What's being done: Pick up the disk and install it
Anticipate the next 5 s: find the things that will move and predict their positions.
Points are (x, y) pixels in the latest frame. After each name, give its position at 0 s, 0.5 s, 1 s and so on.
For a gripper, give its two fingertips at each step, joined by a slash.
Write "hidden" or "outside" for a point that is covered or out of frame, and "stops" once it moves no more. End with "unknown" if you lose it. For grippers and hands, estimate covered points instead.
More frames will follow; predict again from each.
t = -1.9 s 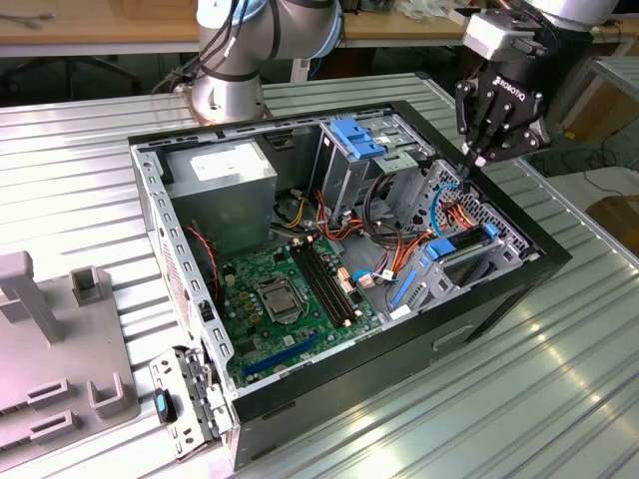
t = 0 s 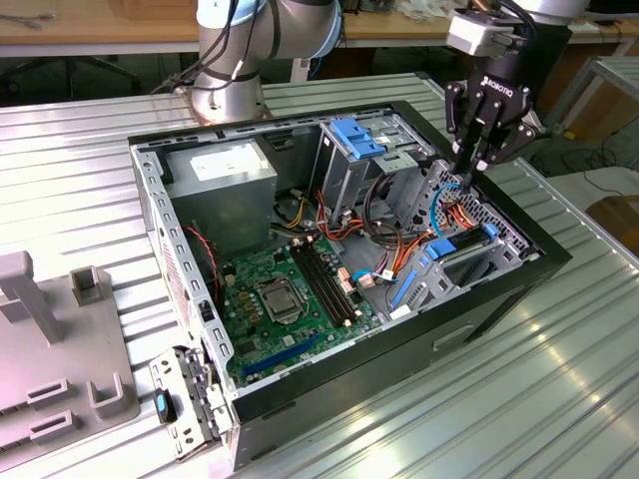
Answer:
gripper: (462, 172)/(474, 181) (464, 175)/(477, 184) (462, 174)/(475, 182) (466, 180)/(479, 187) (466, 181)/(479, 188) (471, 184)/(475, 186) (473, 188)/(477, 190) (469, 190)/(473, 192) (472, 197)/(476, 200) (476, 211)/(480, 214) (478, 213)/(482, 216)

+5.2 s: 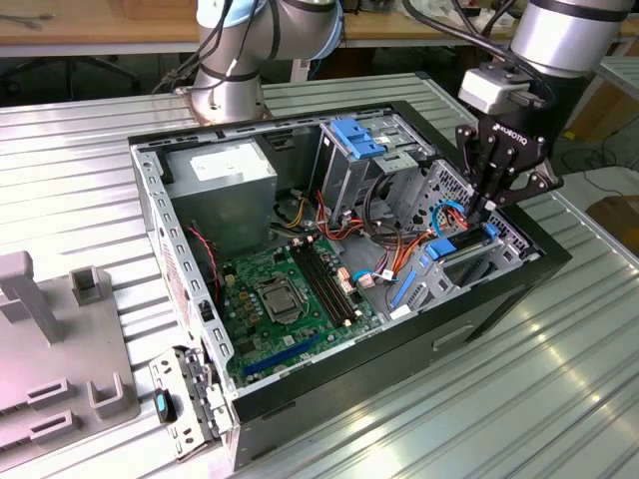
gripper: (478, 213)/(482, 216) (475, 217)/(479, 220) (475, 218)/(479, 222) (472, 220)/(476, 223) (469, 219)/(473, 222) (468, 218)/(472, 221) (470, 220)/(473, 224) stops

